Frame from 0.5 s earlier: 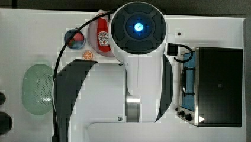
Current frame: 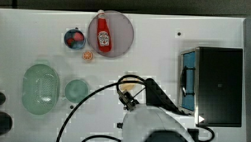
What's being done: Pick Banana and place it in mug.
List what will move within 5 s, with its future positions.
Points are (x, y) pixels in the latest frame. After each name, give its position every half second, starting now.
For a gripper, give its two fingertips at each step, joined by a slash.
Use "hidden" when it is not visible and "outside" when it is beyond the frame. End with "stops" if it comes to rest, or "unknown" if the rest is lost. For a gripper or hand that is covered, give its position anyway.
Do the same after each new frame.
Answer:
peeled yellow banana: (129, 83) (129, 83) (129, 83) (129, 83) hidden hidden hidden hidden hidden (92, 88) (76, 91)
gripper: (148, 124)/(129, 100) (143, 98)/(127, 80) (141, 95)/(126, 84) (138, 88)/(125, 80) (133, 93)/(121, 86) (134, 85)/(127, 82) (135, 90)/(128, 86) (138, 86)/(129, 82) (125, 92)/(114, 85) (80, 103)/(73, 97) (71, 102)/(64, 95)

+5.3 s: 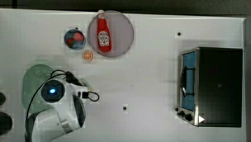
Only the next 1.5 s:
gripper: (76, 100)/(68, 91) (81, 98)/(70, 84) (88, 93)/(77, 75) (139, 85)/(128, 58)

